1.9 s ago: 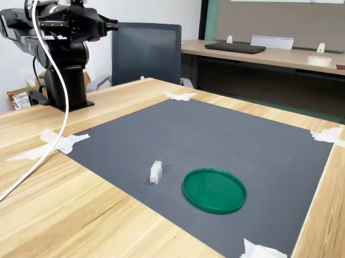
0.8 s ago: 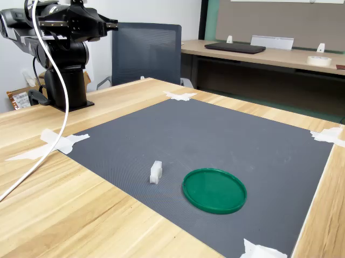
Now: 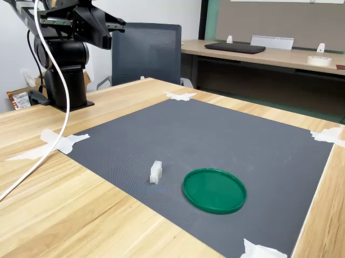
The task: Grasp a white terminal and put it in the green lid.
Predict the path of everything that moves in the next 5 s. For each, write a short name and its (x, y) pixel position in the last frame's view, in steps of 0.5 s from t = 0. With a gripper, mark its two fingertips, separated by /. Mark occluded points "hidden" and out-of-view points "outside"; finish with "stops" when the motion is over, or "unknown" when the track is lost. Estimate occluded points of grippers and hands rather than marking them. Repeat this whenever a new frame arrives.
gripper: (111, 45)/(111, 45) (118, 48)/(118, 48) (125, 51)/(125, 51) (155, 70)/(155, 70) (163, 95)/(163, 95) (164, 98)/(164, 98) (151, 103)/(151, 103) (135, 120)/(135, 120) (153, 114)/(146, 116) (145, 127)/(138, 137) (156, 131)/(150, 146)

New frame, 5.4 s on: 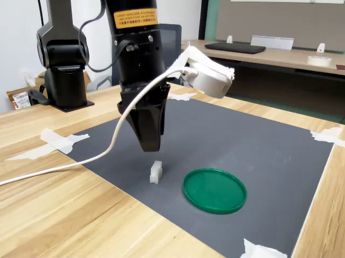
white terminal block: (156, 172) (156, 172) hidden hidden hidden hidden hidden hidden hidden (207, 181) (207, 181)
gripper: (159, 134)/(152, 152) (154, 153)/(149, 174) (155, 168)/(150, 192) (156, 171)/(153, 185) (166, 154)/(162, 167) (206, 129)/(207, 140) (200, 165)/(202, 179) (202, 171)/(205, 185) (208, 161)/(214, 186) (231, 109)/(237, 118) (224, 60)/(224, 60)

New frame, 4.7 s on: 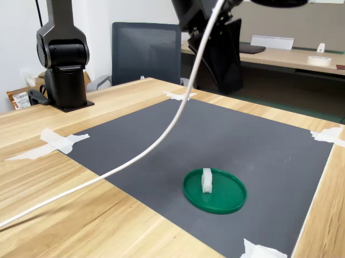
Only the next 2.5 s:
gripper: (231, 94)/(232, 95) (207, 51)/(207, 51) outside outside (112, 24)/(112, 24) (113, 30)/(113, 30)

